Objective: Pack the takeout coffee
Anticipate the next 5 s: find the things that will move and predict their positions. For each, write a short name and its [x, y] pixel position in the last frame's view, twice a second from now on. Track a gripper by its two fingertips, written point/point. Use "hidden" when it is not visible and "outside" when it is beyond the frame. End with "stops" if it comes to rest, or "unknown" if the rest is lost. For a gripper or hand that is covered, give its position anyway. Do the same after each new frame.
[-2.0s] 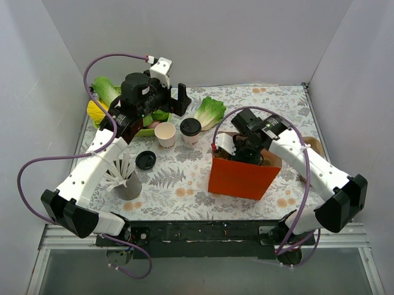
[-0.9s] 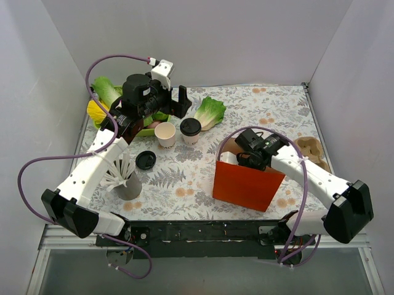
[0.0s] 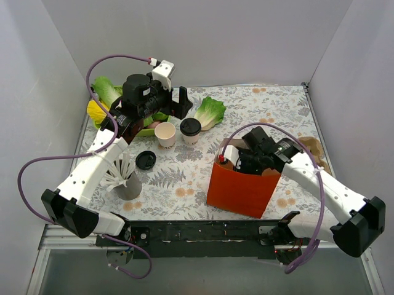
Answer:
orange paper bag: [243, 179] [227, 186] [231, 189] [230, 188] [225, 183] [220, 172] [222, 163] [220, 162] [219, 161] [217, 160] [222, 163]
brown cardboard cup carrier: hidden hidden hidden hidden hidden hidden [219, 168] hidden hidden hidden [217, 159]
robot's left gripper: [172, 94]/[193, 104] [197, 107]/[209, 122] [206, 123]/[213, 137] [216, 141]/[222, 151] [219, 142]/[219, 142] [217, 130]/[217, 131] [217, 149]/[220, 158] [219, 132]/[225, 149] [186, 79]/[206, 97] [159, 58]/[183, 72] [161, 79]/[183, 92]
robot's right gripper: [241, 189]/[244, 170] [238, 175]/[243, 153] [238, 172]/[243, 149] [234, 169]/[240, 146] [233, 149]/[240, 124] [261, 109]/[285, 88] [253, 136]/[270, 114] [239, 148]/[246, 124] [227, 139]/[231, 116] [222, 121]/[222, 119] [240, 151]/[240, 151]

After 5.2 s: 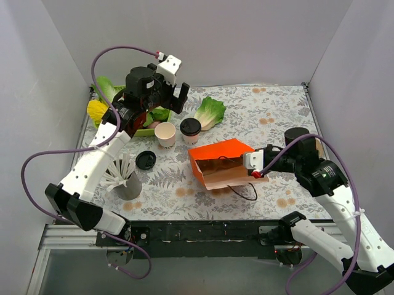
orange paper bag: [224, 164] [229, 163] [237, 155] [240, 151] [237, 146] [231, 142] stops
brown cardboard cup carrier: [217, 159] [224, 164] [233, 170] hidden hidden hidden hidden hidden hidden hidden hidden
robot's left gripper: [166, 84]/[187, 97] [172, 86]/[191, 99] [171, 90]/[183, 104] [177, 104]/[183, 121] [191, 113]/[197, 130] [191, 117]/[196, 132] [191, 118]/[195, 134] [194, 112]/[196, 130] [194, 119]/[199, 134] stops
robot's right gripper: [241, 155]/[241, 155] [237, 138]/[237, 138] [247, 138]/[247, 138] [246, 135]/[255, 122] [251, 126]/[261, 114] [251, 126]/[261, 114] [252, 127]/[262, 115] [252, 127]/[261, 115] [251, 125]/[261, 112] stops

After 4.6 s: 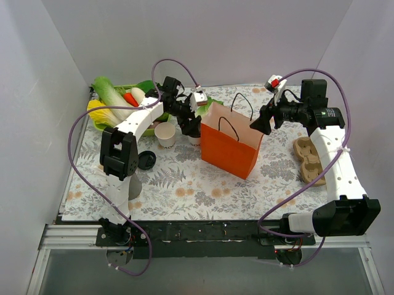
orange paper bag: [231, 142] [231, 142] [231, 142] [231, 142] [231, 142] [231, 142] [230, 143] [223, 151] [221, 158] [223, 160] [224, 158]
white coffee cup with black lid: [195, 133] [195, 133] [194, 135] [186, 147] [181, 159] [180, 158] [180, 143] [172, 127] [179, 128] [201, 142] [220, 154]
brown cardboard cup carrier: hidden hidden hidden hidden hidden hidden hidden [223, 156] [226, 162] [227, 168] [229, 165]
robot's left gripper: [195, 119]/[199, 135] [196, 119]/[200, 134] [195, 122]/[199, 135] [184, 133]/[189, 148] [180, 147]/[181, 165] [180, 148]/[181, 166] [178, 130]/[184, 147] [163, 114]/[175, 131] [163, 116]/[174, 139] [192, 126]/[196, 149] [218, 139]/[220, 162]
robot's right gripper: [250, 125]/[260, 112] [250, 125]/[260, 112] [250, 124]/[260, 112] [250, 122]/[259, 109] [247, 124]/[255, 110] [240, 124]/[246, 110] [242, 120]/[243, 116] [230, 131]/[230, 131] [229, 138]/[229, 138] [230, 137]/[230, 137] [231, 135]/[231, 135]

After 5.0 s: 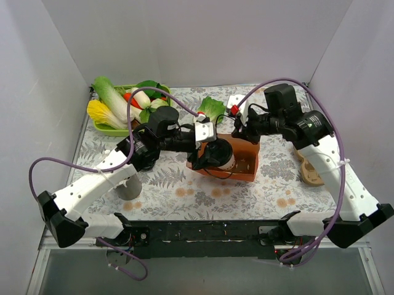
orange paper bag: [225, 157] [227, 165] [225, 168] [222, 169] [219, 168] [218, 168] [218, 170] [220, 168] [215, 169] [213, 172] [214, 177]
white coffee cup with black lid: [220, 155] [220, 161] [218, 163] [219, 163] [216, 162] [213, 162] [213, 163] [214, 162] [210, 163] [208, 166] [207, 168]
brown cardboard cup carrier: [229, 164] [232, 163] [228, 163] [225, 163] [222, 161] [220, 166] [222, 176] [226, 174] [223, 171] [221, 172] [220, 175]
robot's left gripper: [218, 140]/[220, 162] [220, 151]/[220, 173] [222, 163]/[218, 184] [226, 159]/[220, 179] [221, 158]/[216, 177] [222, 154]/[217, 174] [217, 153]/[211, 173] [216, 153]/[212, 173] [213, 157]/[210, 177] [212, 160]/[208, 180] [212, 163]/[209, 183]
robot's right gripper: [232, 135]/[232, 135] [232, 146]/[232, 146] [231, 151]/[231, 151] [227, 151]/[227, 151] [225, 153]/[225, 153] [225, 151]/[225, 151] [227, 151]/[227, 151] [229, 154]/[229, 154] [225, 151]/[225, 151] [215, 157]/[215, 157] [222, 163]/[221, 159]

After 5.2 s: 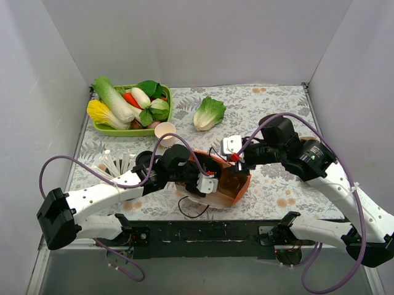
orange paper bag: [214, 179] [214, 178] [216, 168] [217, 158] [217, 156] [217, 156] [214, 158] [208, 171] [202, 171] [200, 168] [199, 167]
white coffee cup with black lid: [207, 169] [208, 168] hidden hidden hidden hidden [203, 159] [201, 166] [198, 166] [196, 165] [195, 165]
brown cardboard cup carrier: [220, 176] [220, 175] [221, 169] [220, 164] [218, 165] [217, 166] [216, 167] [209, 173] [205, 169] [202, 163] [200, 161]
robot's left gripper: [212, 163]/[209, 183] [211, 160]/[209, 180] [211, 155]/[211, 175] [209, 146]/[212, 165] [209, 143]/[213, 161] [208, 144]/[211, 162] [207, 142]/[209, 162] [203, 156]/[202, 177] [200, 162]/[196, 182] [199, 157]/[196, 177] [196, 160]/[193, 180]
robot's right gripper: [223, 168]/[223, 152] [238, 149]/[242, 130] [246, 140]/[252, 130] [243, 141]/[249, 135] [239, 141]/[243, 136] [238, 125]/[242, 115] [225, 145]/[226, 133] [224, 156]/[224, 156] [220, 157]/[220, 157] [218, 155]/[218, 155] [216, 159]/[216, 159]

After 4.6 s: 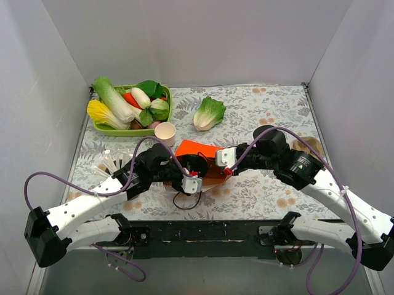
orange paper bag: [199, 168] [199, 167] [201, 165] [202, 166] [202, 167] [201, 166] [201, 164] [202, 162] [204, 161] [205, 160] [207, 159]
white coffee cup with black lid: [196, 165] [195, 165] [196, 162] [196, 159] [196, 157] [196, 156] [197, 155] [198, 154] hidden hidden hidden
brown cardboard cup carrier: [201, 162] [200, 160] [203, 157] [205, 158] [206, 160] [206, 160] [206, 160] [207, 160] [209, 161] [210, 161] [212, 161]
robot's left gripper: [197, 158]/[194, 178] [196, 157]/[194, 177] [197, 151]/[195, 170] [198, 151]/[197, 170] [197, 151]/[196, 171] [194, 151]/[191, 171] [197, 153]/[190, 172] [197, 147]/[190, 166] [198, 144]/[192, 163] [201, 149]/[194, 167] [203, 148]/[197, 165]

